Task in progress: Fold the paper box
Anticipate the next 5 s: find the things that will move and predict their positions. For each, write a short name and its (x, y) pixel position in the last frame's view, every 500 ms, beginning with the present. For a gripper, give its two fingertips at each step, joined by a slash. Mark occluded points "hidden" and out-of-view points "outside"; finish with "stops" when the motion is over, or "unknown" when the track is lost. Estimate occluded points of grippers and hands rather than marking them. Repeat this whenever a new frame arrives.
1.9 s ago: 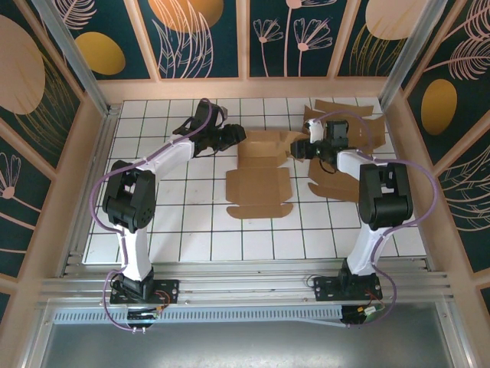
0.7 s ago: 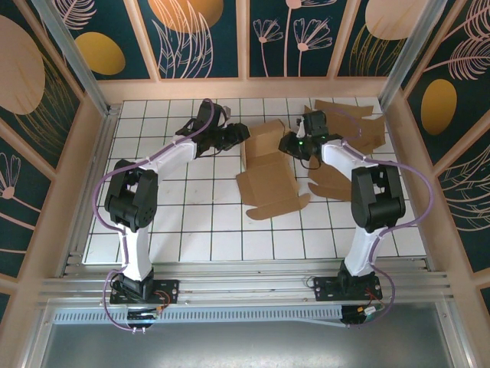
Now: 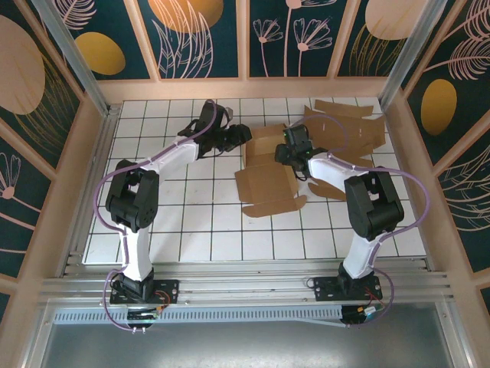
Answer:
brown cardboard box: (269, 172) (271, 172) (273, 170) (274, 168) (277, 165) (278, 165) (277, 164) (276, 163) (273, 161) (272, 155) (275, 148)
robot's left gripper: (242, 141)/(250, 136) (245, 143)/(253, 138) (246, 142)/(255, 138) (248, 140)/(257, 135) (249, 138)/(258, 133) (250, 137)/(259, 133) (251, 136)/(260, 132) (250, 135)/(259, 131) (248, 134)/(257, 130) stops
robot's right gripper: (281, 153)/(291, 154) (293, 145)/(298, 147) (287, 145)/(291, 150) (273, 144)/(291, 152) (320, 137)/(343, 131) (323, 139)/(341, 125) (302, 144)/(311, 128) (294, 142)/(299, 129) (287, 139)/(293, 125) (281, 135)/(287, 124) (277, 129)/(280, 127)

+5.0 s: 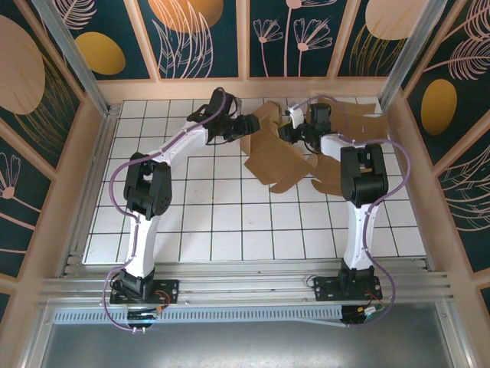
brown cardboard box: (275, 147) (276, 146) (276, 146) (276, 146) (264, 153) (260, 163) (257, 163) (253, 161) (253, 160) (251, 157) (249, 158)
robot's left gripper: (244, 134)/(258, 128) (231, 127)/(251, 121) (223, 131)/(243, 129) (222, 134)/(242, 133) (213, 141)/(231, 139) (248, 163)/(255, 162) (271, 179)/(274, 178) (277, 182)/(278, 182) (277, 182)/(277, 181) (266, 177)/(272, 175) (219, 117)/(232, 109)
robot's right gripper: (277, 130)/(280, 127) (274, 130)/(284, 124) (296, 100)/(314, 87) (283, 109)/(288, 105) (279, 118)/(280, 118) (291, 140)/(291, 140) (291, 145)/(291, 145) (290, 146)/(291, 146) (287, 144)/(287, 144) stops

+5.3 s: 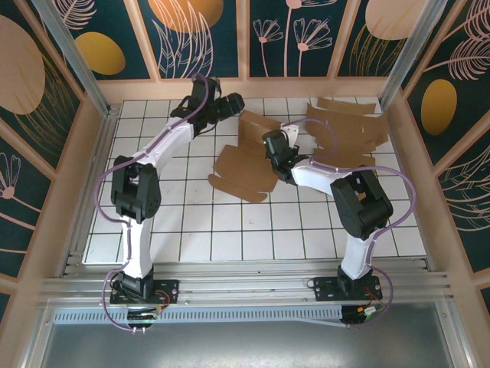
brown cardboard box: (248, 158) (247, 158) (246, 157) (246, 156) (246, 156) (250, 156) (257, 155) (258, 152) (259, 150) stops
robot's left gripper: (223, 111)/(239, 103) (232, 123)/(247, 116) (239, 122)/(249, 117) (239, 122)/(249, 117) (239, 122)/(249, 117) (239, 122)/(249, 117) (238, 125)/(251, 118) (231, 110)/(247, 101) (231, 115)/(243, 107) stops
robot's right gripper: (282, 145)/(283, 145) (279, 145)/(280, 145) (268, 147)/(276, 148) (266, 152)/(292, 155) (279, 160)/(299, 156) (271, 143)/(288, 139) (273, 137)/(287, 134) (275, 136)/(284, 133) (270, 141)/(288, 135) (288, 132)/(311, 123) (279, 137)/(295, 128)

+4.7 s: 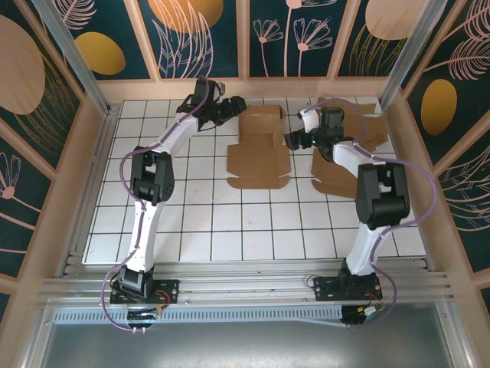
brown cardboard box: (260, 148) (260, 148) (264, 146) (265, 145) (266, 145) (266, 144) (268, 142) (273, 138) (271, 140) (272, 142) (281, 152)
robot's left gripper: (232, 116)/(244, 108) (233, 116)/(245, 108) (234, 116)/(246, 109) (235, 116)/(248, 105) (236, 115)/(247, 105) (236, 118)/(247, 108) (235, 120)/(247, 110) (236, 118)/(247, 108) (235, 119)/(247, 109) (235, 119)/(247, 109) (216, 104)/(234, 94)
robot's right gripper: (287, 136)/(306, 127) (273, 131)/(287, 121) (274, 124)/(282, 119) (277, 118)/(279, 117) (275, 121)/(278, 120) (274, 120)/(282, 117) (276, 118)/(284, 114) (277, 107)/(282, 104) (275, 110)/(282, 107) (276, 113)/(280, 112) (279, 112)/(280, 111)

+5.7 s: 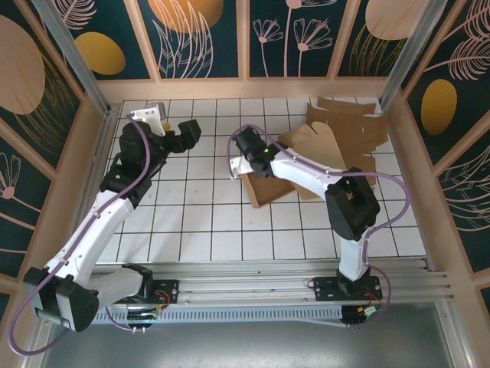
brown cardboard box: (292, 165) (285, 166) (278, 167) (263, 164) (244, 161) (240, 163) (240, 162) (241, 159) (243, 157) (244, 154) (244, 159)
robot's left gripper: (170, 125)/(194, 121) (184, 135)/(206, 136) (208, 163)/(223, 171) (214, 182)/(233, 188) (191, 175)/(214, 174) (190, 159)/(214, 160) (193, 150)/(215, 154) (207, 153)/(215, 155) (210, 145)/(210, 145) (219, 148)/(219, 148) (224, 151)/(224, 151)
robot's right gripper: (260, 159)/(259, 156) (253, 171)/(251, 160) (279, 191)/(296, 197) (278, 194)/(285, 196) (260, 180)/(269, 179) (271, 141)/(292, 139) (262, 145)/(272, 138) (267, 145)/(270, 144) (259, 139)/(259, 139) (266, 141)/(266, 141) (267, 148)/(268, 148)

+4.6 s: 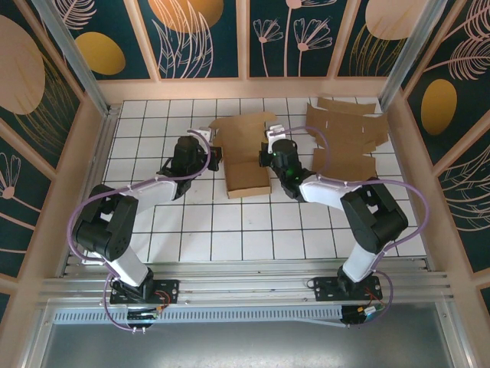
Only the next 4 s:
brown cardboard box: (244, 153) (244, 160) (245, 167) (245, 174) (249, 178) (252, 179) (254, 180) (267, 176) (266, 175)
robot's left gripper: (220, 148)/(220, 148) (224, 152)/(224, 152) (223, 159)/(223, 159) (225, 164)/(225, 164) (226, 173)/(226, 173) (229, 176)/(229, 176) (230, 177)/(231, 177) (227, 193)/(231, 193) (213, 153)/(221, 151)
robot's right gripper: (266, 142)/(266, 142) (268, 151)/(268, 151) (267, 162)/(268, 162) (266, 167)/(267, 167) (266, 177)/(268, 176) (267, 181)/(282, 179) (271, 121)/(290, 118) (265, 145)/(282, 146) (269, 169)/(283, 169)

